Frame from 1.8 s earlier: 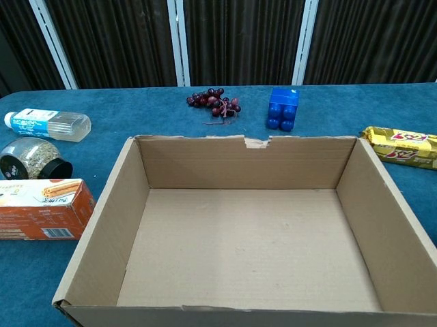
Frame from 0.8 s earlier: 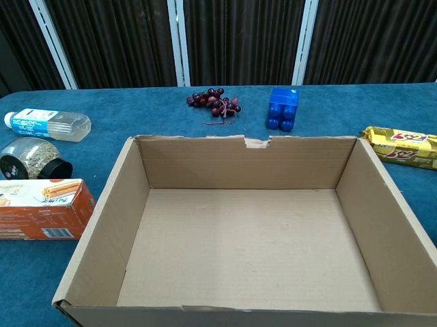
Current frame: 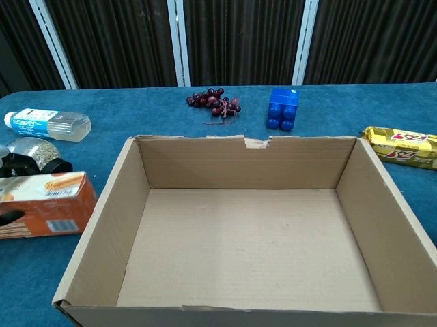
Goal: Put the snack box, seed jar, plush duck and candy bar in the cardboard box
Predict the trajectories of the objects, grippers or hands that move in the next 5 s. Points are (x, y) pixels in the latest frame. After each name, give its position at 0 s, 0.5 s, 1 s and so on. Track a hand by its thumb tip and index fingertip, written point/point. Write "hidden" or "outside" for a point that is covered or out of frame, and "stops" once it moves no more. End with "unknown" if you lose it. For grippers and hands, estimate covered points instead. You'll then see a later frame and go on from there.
orange snack box: (26, 206) (46, 146) (129, 110) (253, 204) (259, 208) stops
round seed jar with black lid: (34, 165) (34, 165) (34, 165) (34, 165) (34, 165) (34, 165) (34, 165) (36, 161) (48, 135) (81, 72) (174, 157)
left robot hand: (23, 213)/(37, 174) (43, 151)/(53, 111) (132, 109)/(147, 47) (207, 165)/(244, 49) (104, 129)/(137, 24) outside (3, 173)/(19, 120) (18, 182)/(43, 137) (33, 157)/(54, 110) (55, 104)/(87, 37) (152, 181)/(188, 112)

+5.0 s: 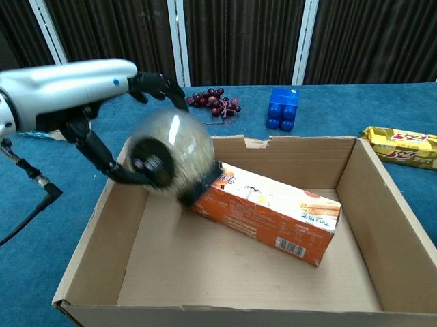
round seed jar with black lid: (174, 157) (193, 223) stops
yellow plush duck: hidden hidden hidden hidden hidden (436, 196) (436, 131) (412, 94) (280, 158) (246, 171) (225, 178)
left robot hand: (152, 181)/(188, 112) (71, 164)/(113, 63) outside outside outside outside outside outside outside outside outside
right robot hand: outside outside outside outside outside outside outside (382, 112)/(389, 24) (258, 176)/(251, 92) (315, 102)/(350, 34) (349, 58)/(410, 0)

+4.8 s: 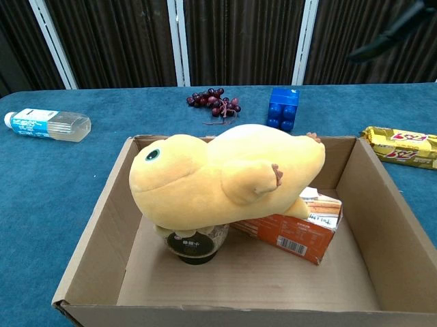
gold-wrapped candy bar: (408, 148) (408, 148) (408, 148) (408, 148) (404, 137) (391, 91) (373, 60) (363, 95) (318, 131) (301, 188) (332, 262)
right robot hand: (349, 58)/(410, 0) outside outside (423, 161)/(431, 134) (412, 150)/(424, 124) (392, 108)/(407, 76) (381, 91)/(386, 33) (390, 137)/(379, 60) (349, 164)/(329, 83) (343, 169)/(313, 72) (359, 109)/(416, 12)

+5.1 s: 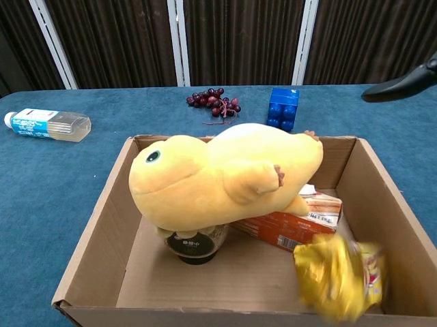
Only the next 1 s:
gold-wrapped candy bar: (339, 277) (318, 280) (297, 284)

